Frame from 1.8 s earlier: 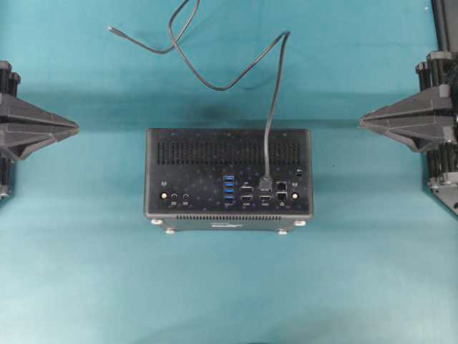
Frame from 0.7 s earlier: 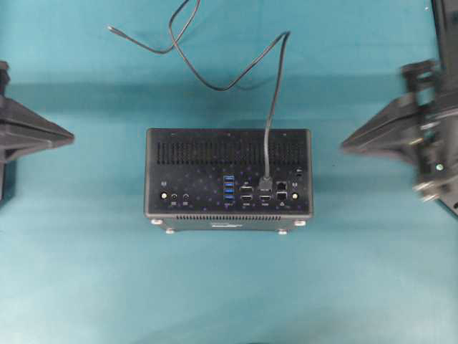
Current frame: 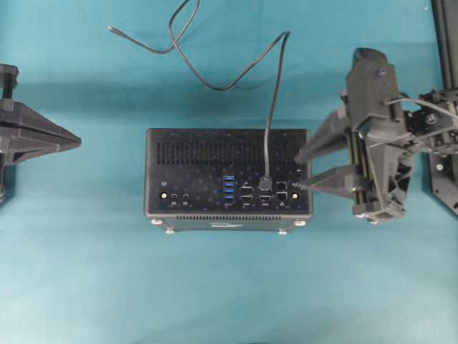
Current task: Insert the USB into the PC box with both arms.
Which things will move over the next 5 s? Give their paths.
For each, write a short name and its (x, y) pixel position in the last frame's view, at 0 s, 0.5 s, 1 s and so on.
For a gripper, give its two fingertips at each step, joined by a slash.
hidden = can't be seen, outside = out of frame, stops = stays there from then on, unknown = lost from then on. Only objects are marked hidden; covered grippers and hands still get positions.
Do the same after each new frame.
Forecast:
black USB cable plug: (266, 183) (266, 183) (266, 183) (266, 183) (266, 182) (257, 173) (243, 162) (231, 164) (229, 166) (228, 168) (228, 173)
robot's right gripper: (305, 197)/(301, 158) (278, 202)/(278, 159) (270, 203)/(271, 161) (267, 201)/(268, 162) (266, 190)/(266, 178) (265, 185)/(265, 178) (242, 170)/(242, 162) (231, 172)/(231, 165) (229, 174)/(229, 167) (230, 176)/(230, 170) (233, 182)/(233, 175)

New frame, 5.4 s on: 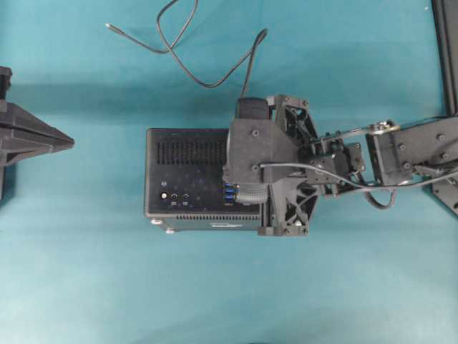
robot's right gripper: (235, 184)/(235, 177) (234, 191)/(234, 184) (234, 188)/(235, 182) (234, 182)/(234, 175) (234, 187)/(234, 181) (233, 179)/(233, 172) (232, 189)/(232, 178) (227, 203)/(227, 164) (232, 189)/(233, 161) (229, 181)/(230, 174) (233, 187)/(233, 181)

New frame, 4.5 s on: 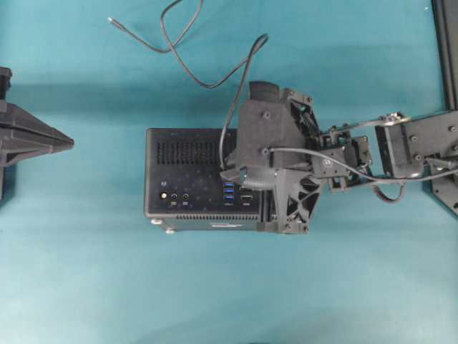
robot's right gripper: (229, 181)/(230, 174) (233, 187)/(233, 181) (235, 183)/(236, 177) (237, 189)/(238, 183) (236, 177)/(236, 171) (238, 188)/(238, 182) (238, 182)/(239, 175) (237, 184)/(238, 178) (238, 188)/(239, 181) (241, 187)/(242, 176) (242, 196)/(243, 162)

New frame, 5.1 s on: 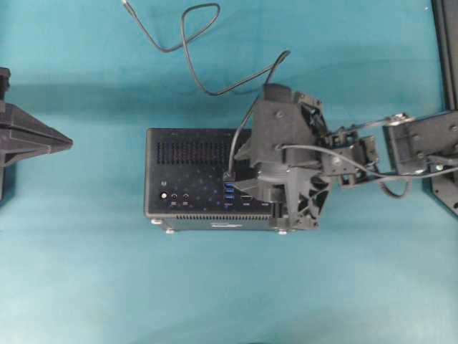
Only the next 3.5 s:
robot's left gripper: (71, 143)/(71, 146) (72, 144)/(71, 147) (59, 139)/(58, 142) (50, 139)/(49, 143) (42, 140)/(41, 144) (47, 146)/(46, 150) (46, 146)/(46, 150) (51, 148)/(50, 151)
robot's right gripper: (242, 194)/(243, 160) (252, 187)/(254, 151) (280, 184)/(281, 147) (304, 180)/(304, 142) (329, 173)/(328, 136) (349, 170)/(348, 133) (368, 168)/(364, 131) (370, 169)/(366, 132)

